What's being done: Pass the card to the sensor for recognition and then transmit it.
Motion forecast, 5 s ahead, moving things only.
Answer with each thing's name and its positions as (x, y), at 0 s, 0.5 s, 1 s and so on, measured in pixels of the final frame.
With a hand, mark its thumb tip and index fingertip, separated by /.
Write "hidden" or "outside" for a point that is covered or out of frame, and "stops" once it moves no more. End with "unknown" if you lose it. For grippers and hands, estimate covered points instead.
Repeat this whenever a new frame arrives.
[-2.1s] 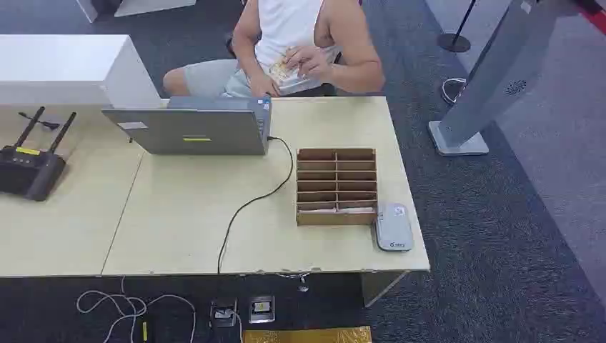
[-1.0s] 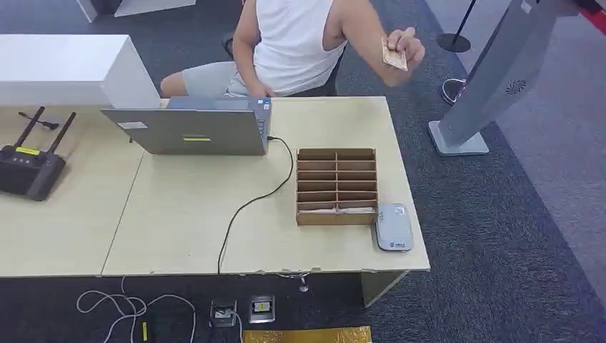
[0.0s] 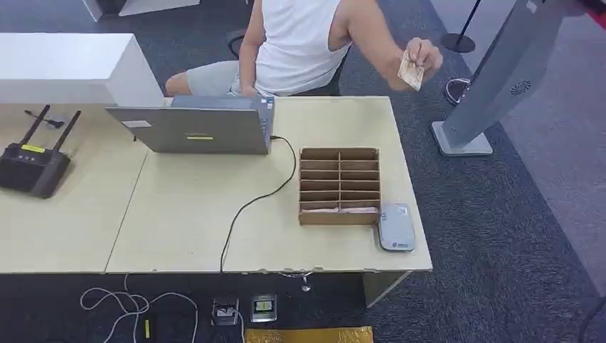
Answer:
beige printed card: (411, 71) (453, 44) (494, 16) (475, 40) (458, 63) (448, 66) (453, 67) (445, 81) (434, 134) (424, 173) (421, 182)
human hand on the left: (259, 95)/(253, 100) (259, 95)/(252, 100) (259, 95)/(252, 100) (259, 95)/(252, 100) (259, 95)/(252, 100) (259, 95)/(252, 100) (258, 95)/(252, 100) (256, 95)/(249, 99) (248, 94)/(241, 98) stops
human hand on the right: (415, 65)/(411, 57) (449, 42)/(446, 32) (483, 19)/(481, 8) (459, 36)/(458, 27) (448, 62)/(445, 53) (430, 74)/(427, 61) (391, 81)/(384, 65) (298, 103)/(293, 110) (295, 105)/(288, 109) stops
five-fingered robot hand: outside outside (524, 54)/(589, 5) (507, 63)/(574, 2) (489, 66)/(533, 2) (462, 70)/(468, 35) (451, 73)/(455, 56) (443, 87)/(446, 70) (433, 139)/(436, 125) (422, 178)/(426, 165) (419, 187)/(423, 174)

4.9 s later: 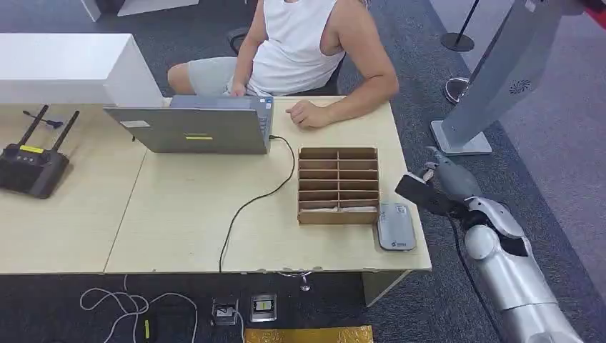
beige printed card: (422, 178) (414, 198) (410, 207) (420, 186) (437, 151) (455, 116) (441, 101) (407, 99) (401, 98) (274, 84) (267, 87)
human hand on the left: (244, 93)/(238, 98) (243, 93)/(236, 98) (242, 93)/(235, 98) (240, 93)/(232, 97) (237, 92)/(228, 97) (234, 92)/(224, 96) (233, 92)/(223, 96) (234, 92)/(223, 96) (233, 92)/(223, 96) (243, 91)/(234, 96) (234, 37)/(228, 43)
human hand on the right: (294, 107)/(287, 112) (294, 108)/(286, 114) (294, 110)/(286, 115) (299, 104)/(297, 109) (308, 93)/(315, 97) (317, 82)/(333, 86) (338, 86)/(361, 88) (366, 100)/(396, 100) (377, 100)/(393, 99) (276, 81)/(271, 87) (272, 84)/(265, 92)
five-fingered robot hand: (420, 183)/(424, 170) (412, 203)/(416, 191) (408, 211)/(412, 200) (417, 191)/(421, 179) (434, 157)/(438, 144) (451, 122)/(454, 108) (438, 107)/(441, 92) (405, 104)/(408, 90) (400, 105)/(400, 87) (396, 98)/(418, 41) (388, 92)/(411, 28)

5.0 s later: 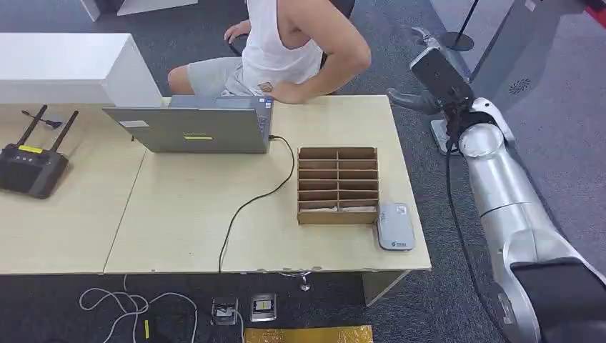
beige printed card: (267, 87) (270, 92) (269, 90) (267, 87) (267, 89) (272, 91) (280, 90) (307, 121) stops
human hand on the left: (234, 37)/(228, 43) outside outside (281, 31)/(273, 26) outside outside (224, 45)/(215, 52) (225, 56)/(219, 63) (273, 87)/(265, 90) (266, 90)/(259, 93) (256, 89)/(249, 93)
human hand on the right: (272, 84)/(265, 92) (274, 89)/(265, 95) (273, 87)/(265, 94) (272, 84)/(265, 93) (272, 85)/(265, 94) (276, 87)/(269, 94) (283, 86)/(279, 92) (313, 115)/(318, 119) (340, 116)/(343, 123) (333, 114)/(336, 126) (326, 118)/(329, 130)
five-fingered robot hand: (388, 92)/(411, 28) (387, 154)/(401, 94) (387, 185)/(398, 133) (387, 213)/(395, 167) (392, 221)/(401, 171) (391, 223)/(397, 170) (382, 229)/(389, 176) (372, 229)/(377, 177) (366, 225)/(371, 172) (362, 224)/(366, 175) (360, 222)/(359, 180)

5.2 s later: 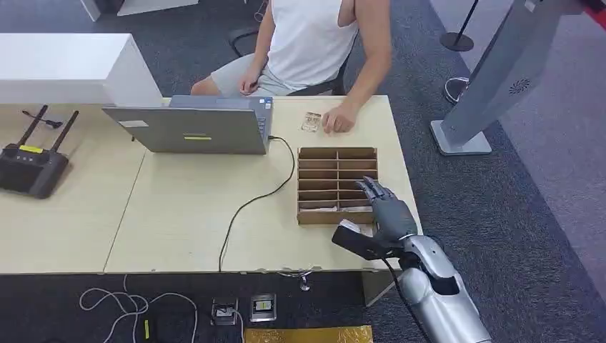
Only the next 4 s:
brown key card: (357, 210) (357, 210) (358, 211) (365, 200) (395, 144) (410, 100) (404, 75) (385, 89) (365, 103)
human hand on the right: (324, 120)/(327, 132) (323, 118)/(324, 131) (322, 117)/(323, 131) (332, 116)/(329, 131) (378, 109)/(362, 128) (405, 95)/(386, 115) (405, 72)/(396, 86) (389, 87)/(381, 101) (373, 102)/(366, 116)
five-fingered robot hand: (359, 222)/(356, 182) (359, 219)/(358, 190) (359, 215)/(358, 205) (365, 205)/(366, 193) (394, 150)/(396, 136) (410, 107)/(411, 91) (405, 83)/(403, 65) (404, 87)/(410, 38) (403, 91)/(418, 10)

